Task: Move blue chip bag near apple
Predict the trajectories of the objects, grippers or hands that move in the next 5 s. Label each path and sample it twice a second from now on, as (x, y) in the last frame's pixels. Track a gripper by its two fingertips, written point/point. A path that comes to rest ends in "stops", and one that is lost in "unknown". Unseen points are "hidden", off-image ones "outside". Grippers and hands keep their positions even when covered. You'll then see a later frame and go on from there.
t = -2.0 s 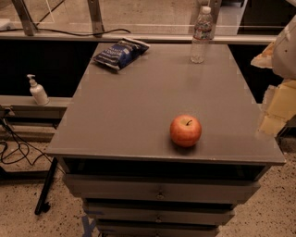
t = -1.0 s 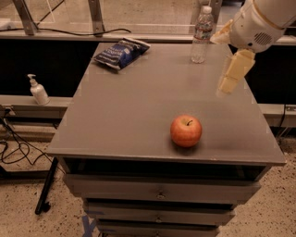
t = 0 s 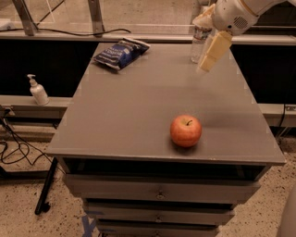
blue chip bag: (122, 54) (122, 54) (122, 54) (122, 54) (122, 54) (122, 54) (122, 54) (122, 54) (123, 52) (125, 51) (129, 52)
robot gripper: (200, 73)/(193, 22) (183, 74)/(182, 27) (152, 82)/(161, 41) (134, 81)/(152, 47) (126, 63)/(154, 37) (119, 68)/(146, 41) (109, 71)/(137, 44) (109, 69)/(136, 47) (115, 66)/(133, 51) (122, 63)/(129, 57) (129, 62)/(131, 60)

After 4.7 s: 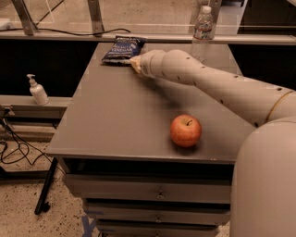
blue chip bag: (125, 50) (130, 53) (138, 59) (148, 68) (158, 77) (168, 88) (179, 96) (185, 98) stops
robot gripper: (125, 62)/(128, 59) (131, 63)/(133, 61) (140, 70)/(142, 68) (150, 80)/(152, 78) (160, 90)/(162, 87) (173, 105)/(175, 103) (189, 115)/(190, 113) (197, 119)/(198, 116) (198, 118)/(199, 116) (198, 120)/(207, 107) (196, 130)/(220, 95)

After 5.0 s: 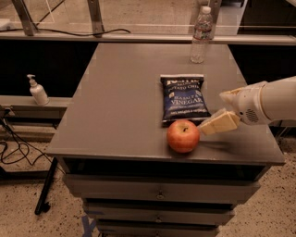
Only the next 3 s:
robot gripper: (196, 130)/(220, 95) (199, 133)/(227, 91) (204, 134)/(238, 90) (212, 132)/(256, 88) (212, 125)/(262, 81) (214, 115)/(265, 68) (230, 95)/(284, 44)

